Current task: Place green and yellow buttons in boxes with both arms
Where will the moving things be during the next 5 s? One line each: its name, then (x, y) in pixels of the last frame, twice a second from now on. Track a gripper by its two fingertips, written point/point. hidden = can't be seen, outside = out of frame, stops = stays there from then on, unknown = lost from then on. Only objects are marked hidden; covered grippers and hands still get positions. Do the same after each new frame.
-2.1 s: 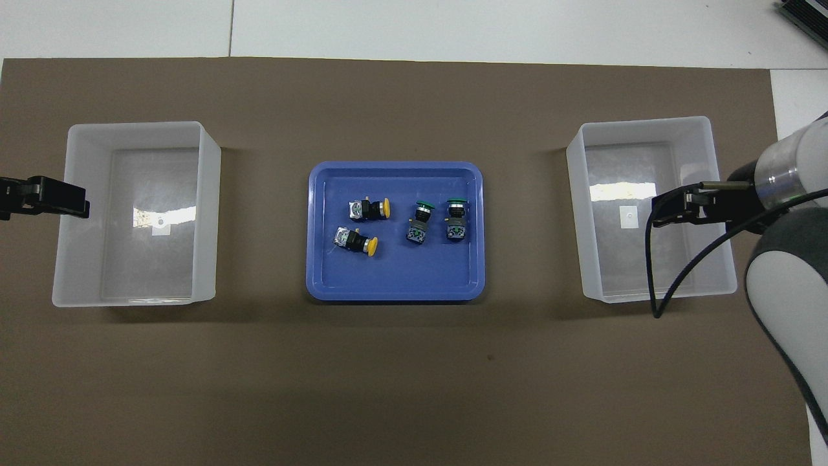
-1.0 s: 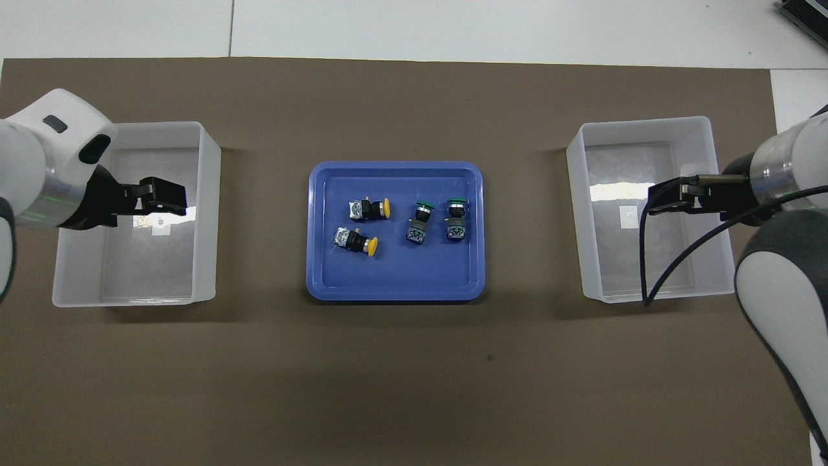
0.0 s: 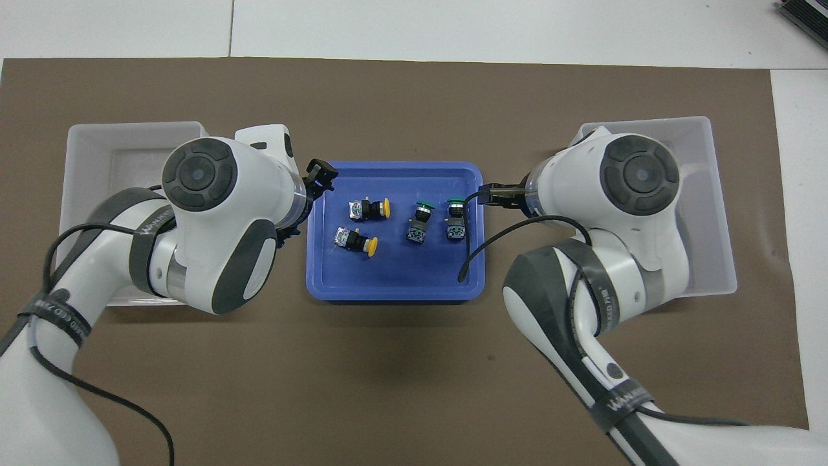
yellow button: (356, 241) (356, 241) (356, 241) (356, 241) (356, 243) (354, 245) (343, 235) (264, 196) (164, 181) (149, 198) (159, 218)
green button: (455, 219) (455, 219) hidden hidden hidden hidden (456, 218) (470, 202) (594, 163) (641, 169) (644, 174)
robot's left gripper: (326, 185)/(295, 225) (346, 196)/(324, 238) (357, 221)/(337, 262) (357, 224)/(340, 265) (356, 227)/(343, 260) (354, 232)/(346, 253) (347, 221)/(337, 241) (269, 179)/(251, 198) (179, 166)/(154, 178) (165, 185)/(141, 191) (169, 207)/(147, 210)
robot's right gripper: (544, 202)/(492, 198) (494, 203)/(446, 202) (466, 222)/(421, 225) (471, 219)/(426, 222) (474, 217)/(432, 218) (474, 215)/(436, 216) (466, 224)/(439, 225) (476, 210)/(457, 208) (600, 175)/(577, 172) (659, 177)/(638, 179) (651, 184)/(632, 186)

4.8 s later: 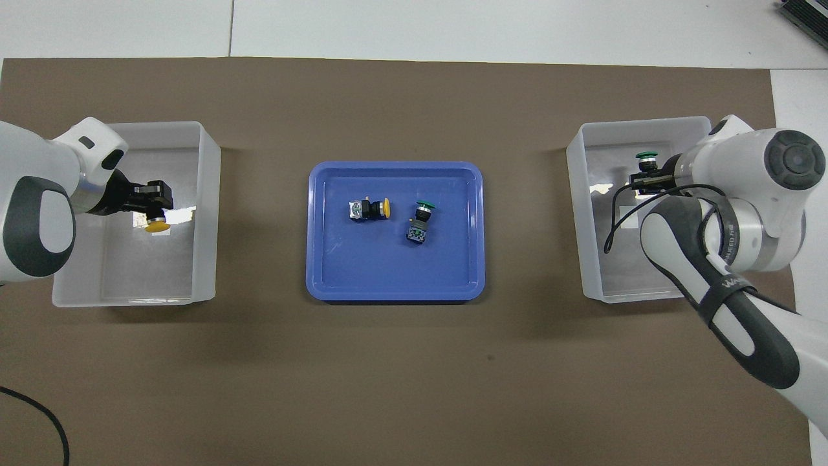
green button: (419, 223) (419, 223) (419, 223) (419, 223) (419, 223) (419, 223) (419, 223) (421, 222) (479, 187) (590, 163) (620, 171)
robot's left gripper: (167, 201)/(144, 205) (168, 209)/(141, 211) (167, 202)/(137, 204) (179, 174)/(157, 182) (276, 173)/(264, 187) (341, 187)/(332, 209) (349, 176)/(344, 207) (356, 176)/(357, 217) (361, 181)/(365, 225) (368, 189)/(375, 234) (357, 188)/(367, 231)
robot's right gripper: (655, 181)/(635, 183) (654, 184)/(630, 186) (672, 171)/(625, 175) (611, 170)/(560, 168) (533, 193)/(483, 182) (465, 216)/(420, 205) (442, 233)/(400, 223) (429, 231)/(411, 227) (489, 199)/(469, 194) (604, 173)/(582, 172) (637, 179)/(616, 183)

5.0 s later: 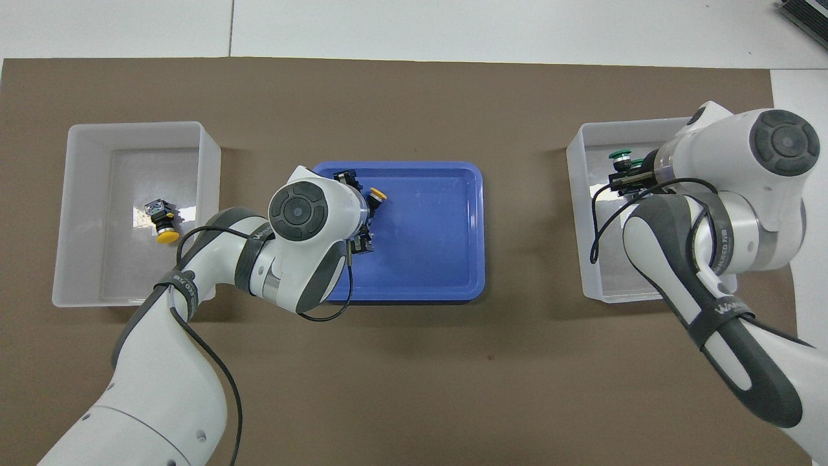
yellow button: (367, 206) (367, 205) (368, 198) (343, 177) (234, 154) (145, 164) (121, 188) (104, 213) (118, 211) (127, 209) (129, 208)
robot's left gripper: (357, 188)/(367, 231) (357, 193)/(366, 226) (358, 194)/(363, 220) (332, 168)/(333, 196) (223, 138)/(215, 168) (138, 145)/(116, 167) (109, 181)/(82, 191) (102, 201)/(71, 205) (104, 196)/(52, 202) (78, 181)/(18, 185) (77, 193)/(10, 194)
robot's right gripper: (637, 179)/(616, 182) (634, 178)/(615, 182) (652, 176)/(608, 183) (666, 178)/(615, 178) (690, 193)/(632, 187) (729, 194)/(667, 184) stops

